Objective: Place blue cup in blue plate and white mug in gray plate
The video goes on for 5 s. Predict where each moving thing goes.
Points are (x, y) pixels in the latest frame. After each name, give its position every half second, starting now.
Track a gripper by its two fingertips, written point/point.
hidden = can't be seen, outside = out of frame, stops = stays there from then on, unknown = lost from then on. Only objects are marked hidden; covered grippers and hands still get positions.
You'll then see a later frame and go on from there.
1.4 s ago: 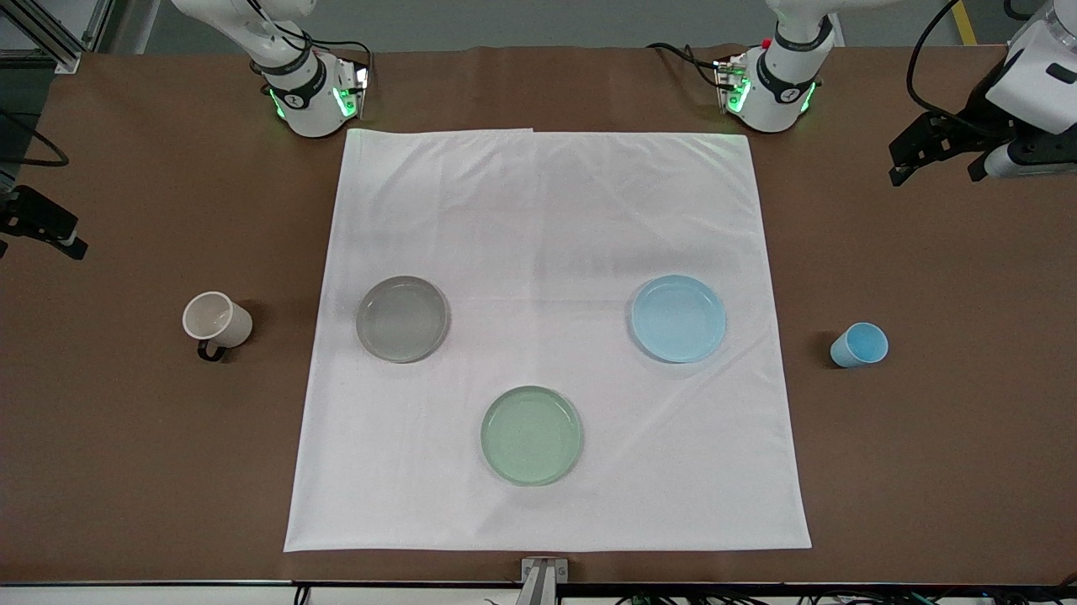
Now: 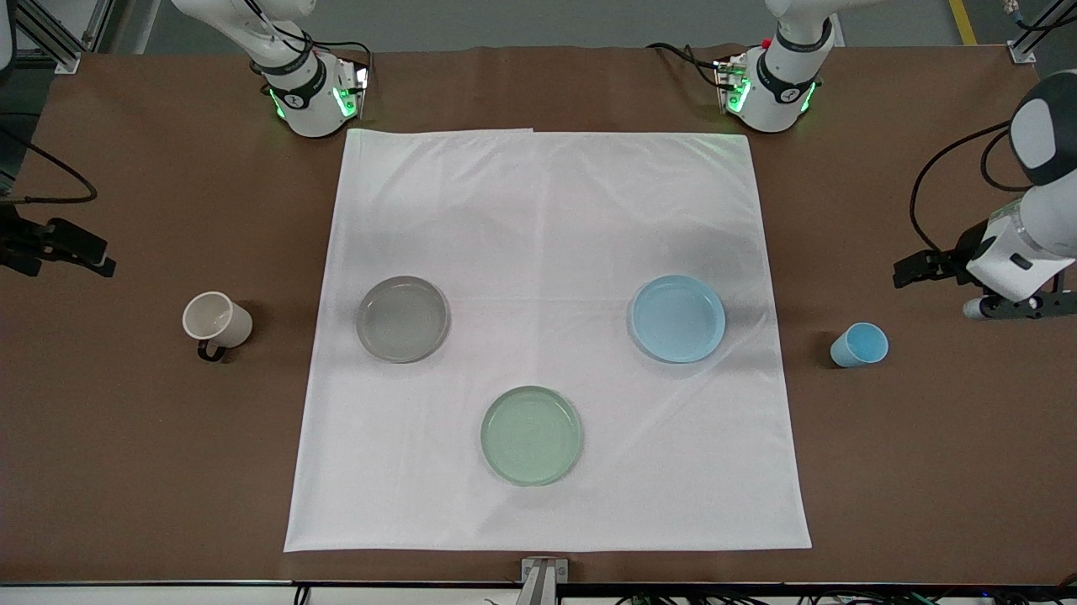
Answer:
white mug with black handle: (217, 321) (217, 321) (217, 321) (217, 321) (218, 320) (219, 317) (220, 314) (253, 310) (328, 306) (402, 301) (400, 305)
blue cup: (858, 344) (858, 344) (858, 344) (858, 344) (837, 339) (795, 329) (752, 318) (722, 313) (707, 313) (692, 313) (692, 313)
robot's left gripper: (898, 283)/(955, 280) (888, 328)/(939, 326) (870, 343)/(910, 342) (867, 343)/(895, 342) (870, 344)/(874, 344) (870, 348)/(871, 348) (794, 325)/(796, 325) (719, 312)/(720, 312) (702, 313)/(710, 312) (716, 330)/(758, 326) (828, 322)/(887, 313)
robot's right gripper: (42, 271)/(111, 271) (110, 339)/(165, 338) (153, 366)/(201, 366) (175, 359)/(219, 359) (188, 356)/(219, 357) (199, 356)/(213, 356) (205, 353)/(214, 353) (239, 342)/(249, 341) (357, 324)/(367, 323) (392, 335)/(401, 335) (389, 341)/(398, 341)

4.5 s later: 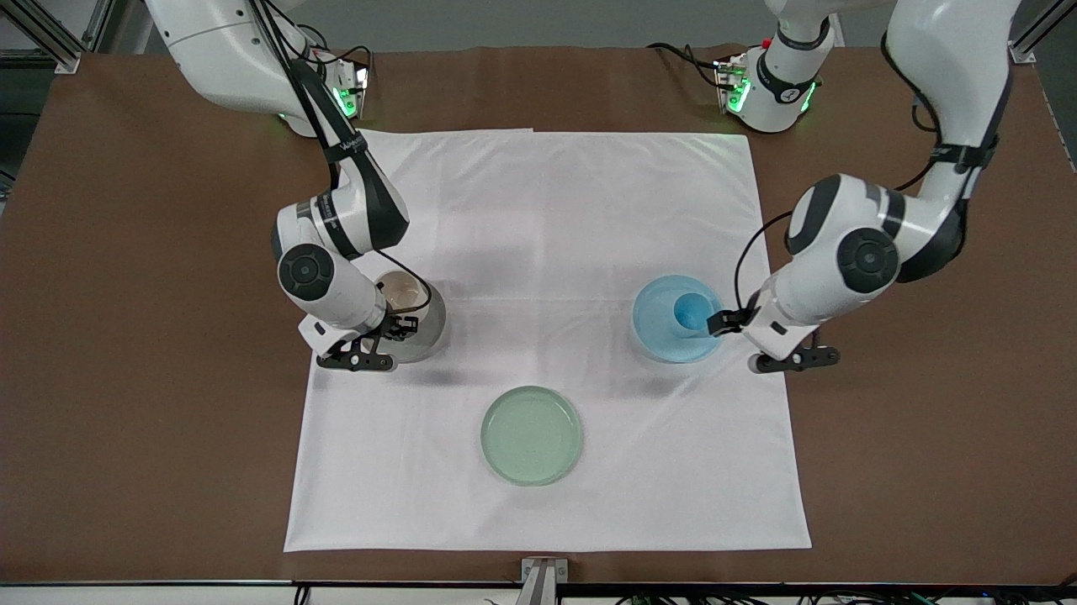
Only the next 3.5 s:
robot's left gripper: (716, 330)/(759, 326) (828, 322)/(887, 313) (882, 267)/(951, 257) (892, 206)/(964, 201) (885, 196)/(955, 191) (885, 195)/(956, 190) (892, 187)/(964, 183) (894, 189)/(965, 184)
robot's right gripper: (392, 335)/(401, 335) (389, 341)/(398, 341) (382, 339)/(404, 340) (280, 275)/(332, 280) (161, 246)/(215, 250) (123, 249)/(179, 252) (43, 248)/(110, 252) (32, 252)/(100, 256)

